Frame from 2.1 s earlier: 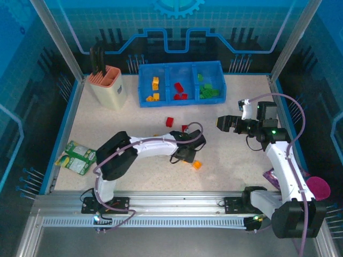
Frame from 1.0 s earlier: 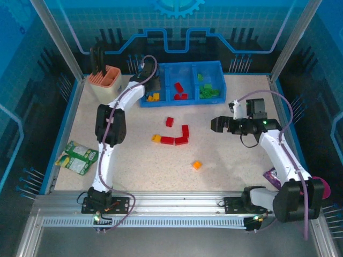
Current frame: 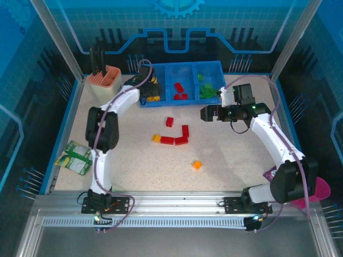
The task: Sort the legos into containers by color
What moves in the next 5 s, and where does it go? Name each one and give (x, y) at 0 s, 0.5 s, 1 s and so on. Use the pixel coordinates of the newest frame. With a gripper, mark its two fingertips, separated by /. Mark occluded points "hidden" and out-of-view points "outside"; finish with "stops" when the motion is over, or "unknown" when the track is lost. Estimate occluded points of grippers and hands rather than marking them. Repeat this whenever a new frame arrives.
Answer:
small yellow lego brick: (197, 165) (197, 165) hidden hidden hidden hidden hidden (148, 92) stops
robot's left gripper: (148, 91)/(159, 88) (169, 134)/(182, 136) (192, 158)/(205, 163) (195, 161)/(206, 166) (197, 162)/(202, 164) (173, 122)/(179, 122) (146, 79)/(152, 79) (150, 80)/(157, 79) (149, 83)/(159, 81) (129, 90)/(143, 88) (144, 135)/(157, 132)
robot's right gripper: (200, 111)/(215, 109) (204, 110)/(220, 108) (205, 112)/(221, 111) (206, 117)/(222, 115) (210, 115)/(226, 114) (213, 114)/(229, 114) (195, 121)/(211, 120) (185, 121)/(201, 118) (178, 122)/(194, 119) (179, 126)/(196, 123) (179, 127)/(195, 124)

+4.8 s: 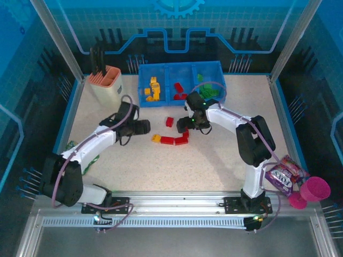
small yellow lego brick: (156, 138) hidden hidden hidden hidden hidden hidden hidden hidden (153, 84) (153, 84)
robot's left gripper: (136, 127)/(148, 125) (148, 139)/(160, 136) (149, 141)/(161, 139) (150, 139)/(160, 137) (151, 139)/(157, 138) (153, 108)/(160, 107) (155, 84)/(160, 82) (152, 84)/(160, 83) (146, 80)/(158, 78) (127, 90)/(141, 87) (108, 109)/(124, 105)
robot's right gripper: (179, 126)/(195, 123) (179, 128)/(195, 124) (179, 128)/(195, 125) (179, 128)/(195, 125) (179, 128)/(195, 125) (179, 129)/(195, 125) (179, 129)/(195, 126) (179, 129)/(194, 126) (181, 129)/(190, 127) (182, 126)/(187, 125) (175, 86)/(180, 85)

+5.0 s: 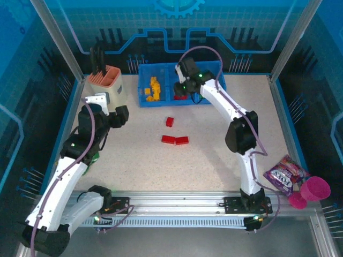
short red lego brick: (169, 122) (169, 122) (169, 122) (169, 122) (169, 122) (169, 122) hidden (176, 94) (176, 94) hidden hidden
robot's left gripper: (108, 109)/(124, 105) (109, 111)/(125, 108) (110, 112)/(126, 110) (109, 113)/(126, 110) (108, 113)/(126, 111) (107, 113)/(126, 111) (107, 112)/(127, 111) (108, 111)/(128, 110) (109, 111)/(129, 110) (108, 111)/(129, 110) (109, 112)/(130, 113)
robot's right gripper: (175, 87)/(180, 86) (182, 85)/(187, 84) (178, 85)/(185, 84) (169, 99)/(178, 97) (159, 111)/(172, 110) (162, 120)/(172, 119) (171, 119)/(176, 118) (178, 81)/(183, 80) (179, 93)/(187, 91) (173, 88)/(182, 83) (180, 138)/(184, 122)

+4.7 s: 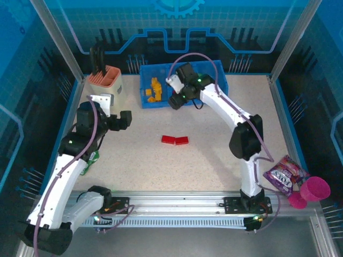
long red lego brick: (182, 141) (182, 141) (182, 141) (182, 141) hidden hidden (186, 91) stops
long red lego brick: (168, 140) (168, 140) (168, 140) (168, 140) (168, 140) (168, 140) (168, 140) (168, 140) (168, 140) (168, 140) (176, 128)
robot's right gripper: (170, 99)/(180, 91) (182, 142)/(183, 125) (179, 148)/(178, 132) (180, 137)/(180, 133) (182, 88)/(183, 83) (179, 88)/(180, 80) (181, 80)/(184, 67) (165, 130)/(167, 115) (166, 149)/(166, 133) (164, 147)/(165, 133) (169, 132)/(170, 128)

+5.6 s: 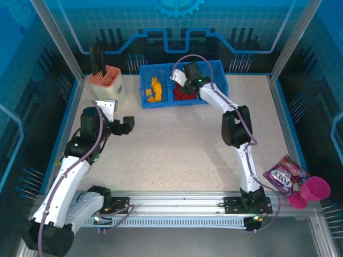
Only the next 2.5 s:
robot's left gripper: (112, 114)/(131, 115) (113, 113)/(132, 114) (113, 113)/(132, 114) (111, 112)/(131, 112) (104, 120)/(124, 116) (109, 125)/(127, 122)
robot's right gripper: (182, 82)/(184, 78) (181, 81)/(184, 76) (180, 81)/(187, 70) (181, 70)/(192, 57) (212, 126)/(231, 118) (217, 121)/(236, 117)

